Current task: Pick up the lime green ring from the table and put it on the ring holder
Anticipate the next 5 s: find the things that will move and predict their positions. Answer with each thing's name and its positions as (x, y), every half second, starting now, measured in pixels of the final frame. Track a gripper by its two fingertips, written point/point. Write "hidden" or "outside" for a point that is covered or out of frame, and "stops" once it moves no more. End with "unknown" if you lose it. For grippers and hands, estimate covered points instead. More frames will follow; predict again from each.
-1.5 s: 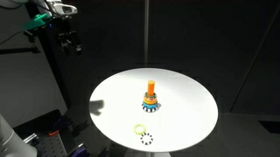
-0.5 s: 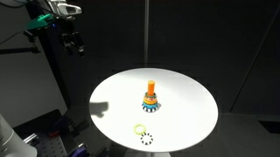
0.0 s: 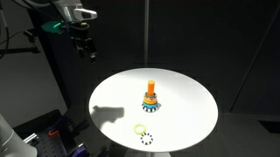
gripper: (93, 63)/(83, 59) (105, 76)/(96, 70) (115, 90)/(106, 82) (124, 95)/(115, 87) (125, 95)/(116, 87) (126, 100)/(118, 91) (132, 111)/(124, 101) (136, 118)/(128, 107) (139, 123)/(132, 112) (141, 125)/(133, 115) (140, 127)/(133, 117)

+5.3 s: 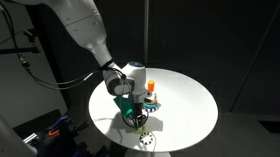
lime green ring: (140, 129) (140, 125) (142, 120) (145, 114) (145, 105) (145, 95) (145, 87) (147, 83) (150, 81) stops
gripper: (140, 127)/(134, 119) (139, 124)/(136, 120) (140, 121)/(138, 119) (143, 113)/(141, 111) (143, 104)/(141, 102) (143, 94)/(142, 92) (143, 86)/(142, 84) (145, 80)/(144, 79) (149, 79)/(148, 77) stops

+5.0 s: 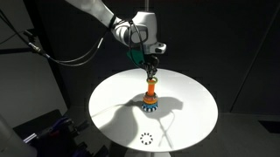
lime green ring: (152, 81) (150, 82) (151, 82) (151, 82) (151, 82) (151, 84) (150, 93) stops
gripper: (151, 80)/(150, 78) (151, 81)/(148, 77) (153, 81)/(147, 74) (155, 83)/(148, 75) (156, 85)/(150, 77) (160, 89)/(154, 80) (163, 94)/(157, 85) (162, 96)/(156, 87) (157, 97)/(150, 88) (149, 91)/(141, 83) (136, 81)/(128, 75)

